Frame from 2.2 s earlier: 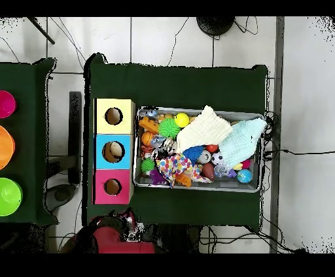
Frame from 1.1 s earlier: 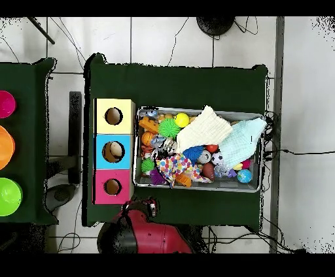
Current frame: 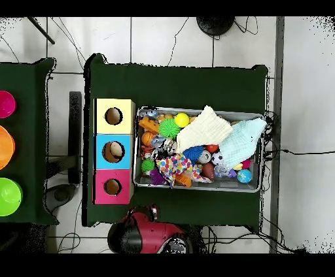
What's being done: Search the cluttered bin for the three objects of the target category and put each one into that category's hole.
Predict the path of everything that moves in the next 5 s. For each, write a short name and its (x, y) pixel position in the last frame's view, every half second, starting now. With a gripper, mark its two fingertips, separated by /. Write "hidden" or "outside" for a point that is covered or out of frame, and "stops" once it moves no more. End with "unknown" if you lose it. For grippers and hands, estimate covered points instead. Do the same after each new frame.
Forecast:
gripper: (144, 204)/(154, 203) (142, 211)/(151, 210) (137, 212)/(146, 211) (132, 207)/(141, 206) (132, 212)/(141, 211) (135, 214)/(144, 214) (141, 208)/(150, 207) (140, 214)/(149, 212) (138, 200)/(148, 199) (135, 178)/(146, 177) (135, 167)/(146, 165)

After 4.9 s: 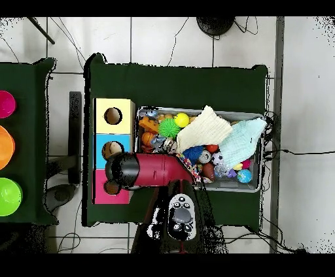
gripper: (135, 168)/(146, 167) (136, 158)/(147, 157) (137, 153)/(147, 152) (138, 147)/(148, 147) (139, 146)/(149, 146) (140, 145)/(150, 145) (143, 142)/(153, 143) (144, 138)/(154, 139) (148, 136)/(158, 138) (153, 133)/(163, 134) (161, 129)/(171, 131)

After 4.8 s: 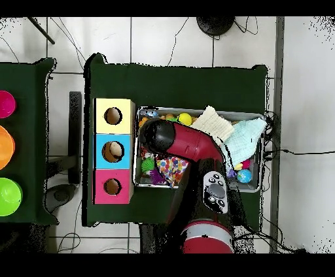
gripper: (158, 129)/(169, 131) (161, 128)/(172, 130) (162, 127)/(172, 129) (168, 128)/(179, 130) (171, 129)/(182, 131) (168, 129)/(180, 130) (165, 129)/(176, 130) (160, 127)/(171, 128) (157, 128)/(167, 129) (158, 120)/(168, 121) (161, 113)/(172, 113)

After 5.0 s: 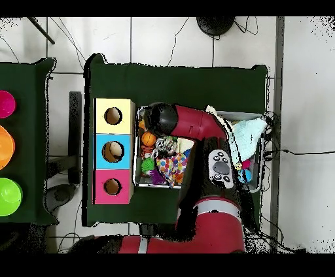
gripper: (161, 113)/(171, 114) (166, 111)/(177, 112) (166, 111)/(176, 113) (162, 111)/(172, 112) (163, 113)/(173, 115) (168, 117)/(177, 118) (169, 117)/(174, 118) (169, 117)/(171, 117) (167, 118)/(170, 118) (167, 117)/(170, 117) (162, 118)/(164, 118)

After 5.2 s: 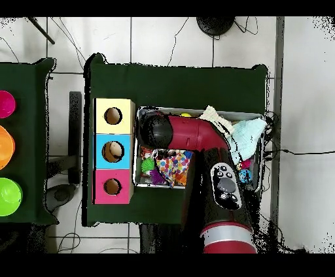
small blue-gray plush toy: hidden hidden hidden hidden hidden hidden (123, 146) (120, 147) (119, 149) (118, 150) (114, 151)
gripper: (159, 118)/(161, 118) (157, 115)/(159, 115) (153, 120)/(154, 120) (142, 126)/(143, 125) (135, 131)/(137, 131) (132, 138)/(133, 137) (121, 146)/(123, 145) (115, 147)/(117, 147) (119, 150)/(120, 150) (118, 149)/(119, 149) (111, 151)/(112, 150)

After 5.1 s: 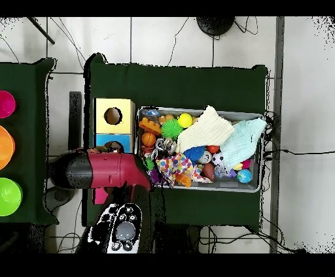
gripper: (111, 151)/(112, 150) (109, 150)/(111, 149) (110, 149)/(114, 148) (115, 147)/(115, 147) (112, 148)/(117, 147) (107, 149)/(118, 148) (107, 147)/(118, 147) (105, 147)/(117, 147) (104, 155)/(116, 155) (113, 154)/(126, 155) (136, 150)/(148, 152)

